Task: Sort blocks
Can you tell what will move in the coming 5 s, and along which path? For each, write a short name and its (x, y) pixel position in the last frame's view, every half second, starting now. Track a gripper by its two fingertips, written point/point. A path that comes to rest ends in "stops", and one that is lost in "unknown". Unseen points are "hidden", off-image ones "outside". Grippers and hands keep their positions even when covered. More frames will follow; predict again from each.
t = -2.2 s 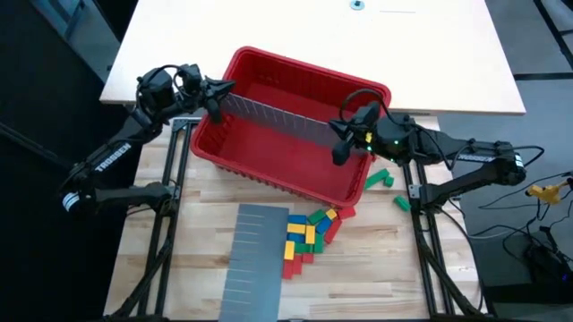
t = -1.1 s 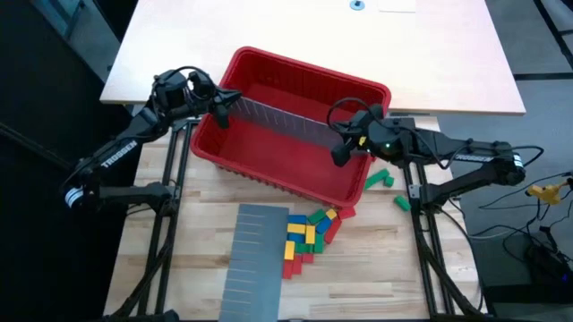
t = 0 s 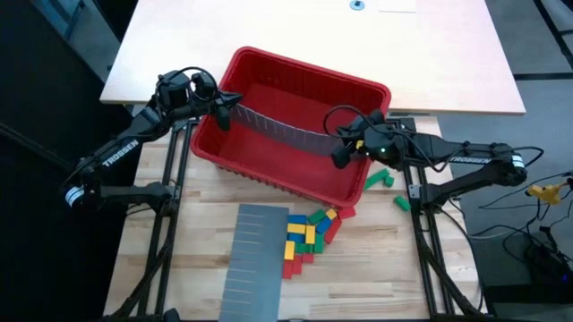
left gripper: (243, 95)/(241, 98) (242, 97)/(240, 100) (241, 98)/(239, 102) (244, 92)/(242, 96) (242, 95)/(240, 98) (234, 118)/(233, 122) (224, 150)/(223, 154) (223, 178)/(222, 181) (226, 212)/(225, 215) (232, 250)/(229, 254) (236, 269)/(230, 276)
right gripper: (338, 128)/(338, 131) (346, 119)/(346, 123) (355, 111)/(354, 115) (354, 111)/(353, 114) (351, 110)/(350, 114) (346, 111)/(345, 114) (346, 110)/(345, 114) (346, 110)/(345, 114) (344, 114)/(343, 117) (342, 120)/(341, 124) (342, 122)/(341, 126)

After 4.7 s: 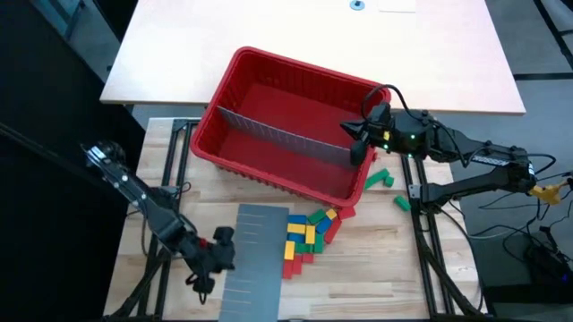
gray slotted divider: (255, 266) (255, 266) (255, 266) (255, 266) (257, 260) (261, 249) stops
left gripper: (235, 265)/(231, 269) (236, 272)/(230, 281) (238, 279)/(229, 293) (240, 282)/(231, 298) (241, 272)/(235, 287) (243, 258)/(240, 273) (243, 266)/(239, 281) (242, 274)/(237, 289) stops
right gripper: (341, 123)/(340, 126) (343, 122)/(342, 126) (345, 122)/(344, 125) (346, 121)/(345, 125) (347, 119)/(346, 123) (347, 118)/(346, 122) (347, 118)/(346, 122) (347, 118)/(346, 122) (345, 123)/(344, 127) (331, 150)/(330, 153) (310, 187)/(311, 191)

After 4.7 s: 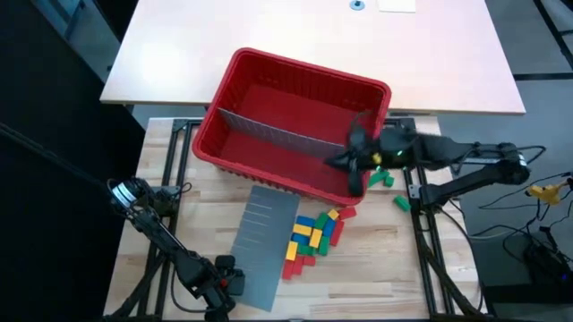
gray slotted divider: (261, 248) (261, 248) (261, 248) (261, 250) (256, 259) (253, 263) (252, 264) (252, 264) (254, 257) (260, 247) (277, 243)
red block: (287, 269) (287, 269) (287, 269) (287, 269) (287, 269) (287, 269) (287, 269) (287, 269) (287, 269) (291, 270) (308, 270)
red block: (298, 265) (298, 265) (298, 265) (298, 265) (298, 265) (298, 265) (298, 265) (298, 265) (298, 265) (301, 266) (318, 267)
small red block: (310, 260) (310, 260) (310, 260) (310, 260) hidden hidden hidden hidden hidden hidden (327, 263)
yellow block: (315, 238) (315, 238) hidden hidden hidden hidden hidden hidden hidden hidden (327, 240)
green block: (306, 250) (306, 250) (306, 250) (306, 250) (306, 250) (306, 250) (306, 250) (306, 250) (306, 250) (306, 250) (322, 253)
green block: (323, 246) (323, 246) (323, 246) (323, 246) (323, 246) (323, 246) (323, 246) (323, 246) (323, 246) (323, 246) (336, 248)
long green block: (377, 178) hidden (377, 178) (377, 178) (377, 178) (377, 178) (377, 178) (377, 178) (377, 178) (380, 176) (389, 171)
left gripper: (244, 278)/(238, 294) (244, 277)/(239, 293) (244, 277)/(239, 293) (244, 280)/(240, 297) (242, 291)/(237, 307) (240, 296)/(235, 312) (238, 296)/(233, 313) (239, 292)/(234, 309) (243, 283)/(240, 300) (251, 270)/(248, 285) (269, 265)/(265, 280)
right gripper: (325, 160)/(325, 164) (301, 206)/(302, 209) (290, 228)/(292, 232) (289, 234)/(290, 238) stops

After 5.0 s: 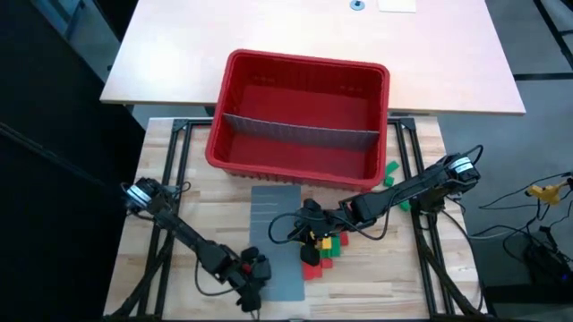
gray slotted divider: (277, 243) (276, 243) (271, 247) (257, 260) (249, 264) (248, 263) (248, 263) (249, 263) (251, 262) (255, 261) (255, 260)
left gripper: (269, 265)/(265, 280) (269, 261)/(266, 276) (264, 263)/(261, 279) (249, 279)/(245, 295) (243, 284)/(239, 301) (244, 284)/(240, 301) (244, 283)/(240, 300) (245, 283)/(241, 300) (242, 277)/(239, 293) (238, 269)/(236, 285) (229, 270)/(225, 284)
right gripper: (287, 235)/(289, 239) (287, 235)/(289, 239) (300, 232)/(301, 238) (303, 229)/(304, 236) (291, 223)/(292, 228) (272, 235)/(273, 238) (266, 240)/(267, 245) (269, 239)/(270, 245) (273, 243)/(275, 250) (278, 249)/(280, 256) (279, 244)/(280, 250)

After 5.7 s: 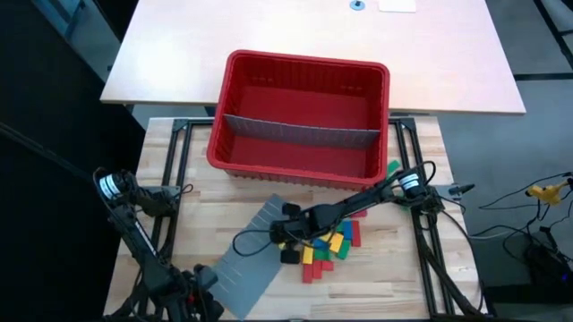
left gripper: (215, 276)/(208, 285) (215, 280)/(209, 290) (214, 283)/(211, 294) (213, 285)/(212, 298) (216, 294)/(216, 307) (219, 303)/(218, 315) (220, 306)/(219, 317) (224, 303)/(223, 312) (232, 301)/(230, 306) (237, 303)/(234, 306) (239, 306)/(236, 309)

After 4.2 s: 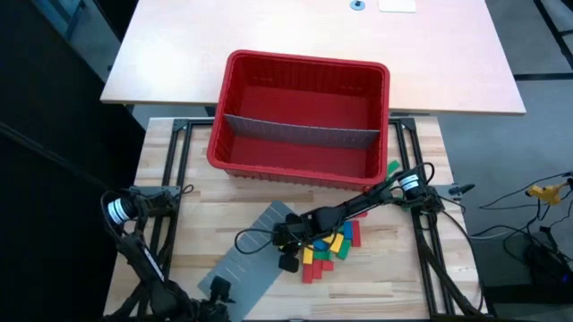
gray slotted divider: (252, 262) (252, 262) (252, 262) (252, 262) (247, 267) stops
left gripper: (235, 301)/(233, 304) (237, 304)/(235, 307) (239, 307)/(236, 310) (239, 309)/(236, 311) (238, 304)/(235, 308) (227, 316)/(225, 319) (226, 318)/(224, 320) (227, 316)/(225, 320) outside outside outside

